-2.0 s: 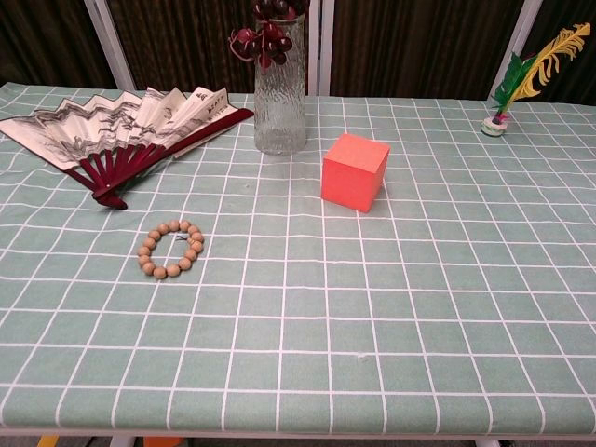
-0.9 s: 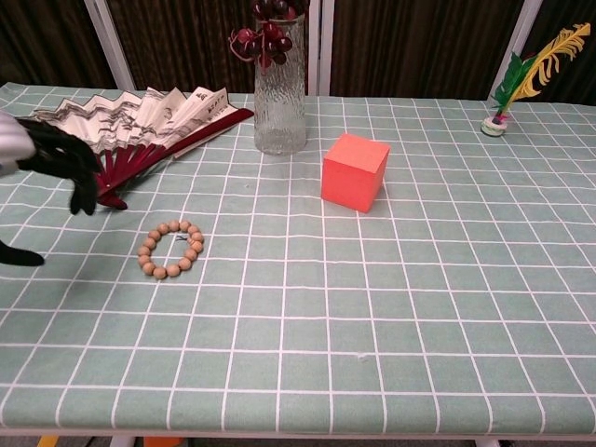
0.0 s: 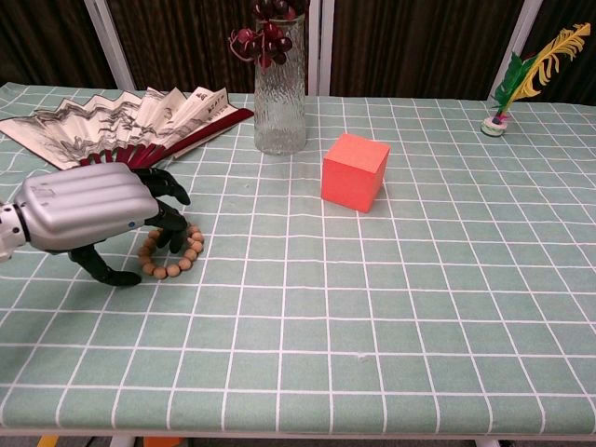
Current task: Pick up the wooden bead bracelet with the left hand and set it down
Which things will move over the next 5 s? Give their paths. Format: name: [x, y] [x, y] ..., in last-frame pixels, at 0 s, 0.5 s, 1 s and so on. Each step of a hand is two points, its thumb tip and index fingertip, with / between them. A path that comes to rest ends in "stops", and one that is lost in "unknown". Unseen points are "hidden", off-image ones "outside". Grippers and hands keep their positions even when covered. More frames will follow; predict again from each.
wooden bead bracelet: [170, 250] [172, 246] [169, 246] [165, 238] [160, 169] [163, 135] [161, 139] [157, 153] [155, 157] [148, 151] [145, 151]
left robot hand: [139, 278]/[160, 246] [150, 275]/[154, 252] [153, 274]/[151, 255] [160, 247]/[149, 235] [145, 145]/[149, 125] [127, 80]/[155, 99] [119, 74]/[155, 112] [129, 104]/[152, 127] [120, 108]/[165, 129] [124, 95]/[149, 123] [129, 100]/[145, 125]

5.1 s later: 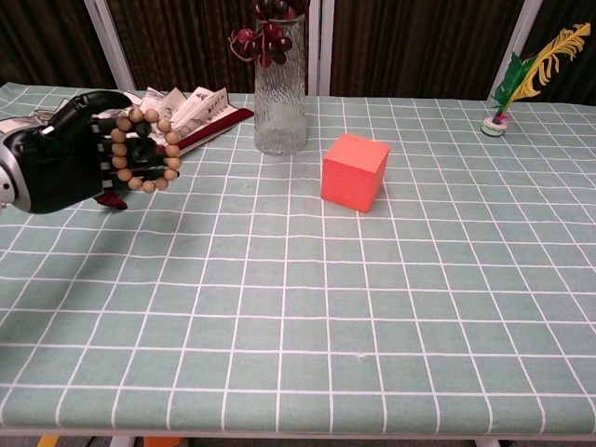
wooden bead bracelet: [145, 151] [136, 152] [137, 149] [147, 146] [153, 143] [156, 145] [152, 146] [151, 147] [152, 146] [158, 139] [163, 134]
left robot hand: [130, 102]/[144, 126] [127, 106]/[133, 126] [124, 104]/[138, 122] [125, 104]/[152, 121] [131, 111]/[165, 122] [140, 96]/[167, 123] [126, 80]/[152, 122] [133, 96]/[147, 124] [136, 104]/[146, 125] [140, 108]/[155, 121] [139, 109]/[164, 116]

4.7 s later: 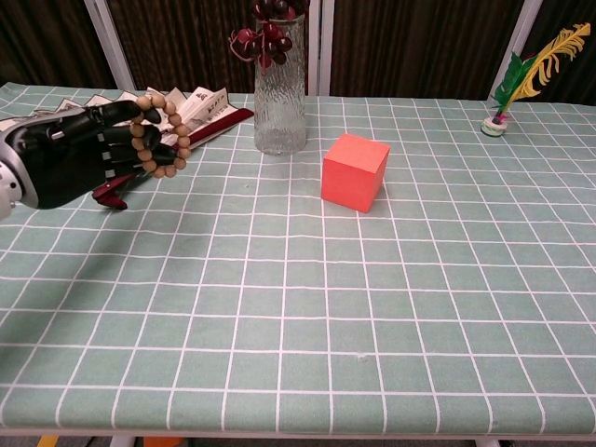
wooden bead bracelet: [160, 136] [165, 133] [165, 133] [160, 138] [155, 136] [152, 134] [157, 129] [164, 121] [183, 152] [238, 236] [244, 237]
left robot hand: [142, 109]/[159, 119] [138, 110]/[167, 114] [136, 102]/[166, 116] [139, 104]/[156, 121] [141, 112]/[152, 122] [133, 127]/[166, 120] [128, 109]/[181, 110] [138, 93]/[187, 106] [170, 151]/[183, 142] [177, 205]/[152, 170] [45, 155]/[47, 105]

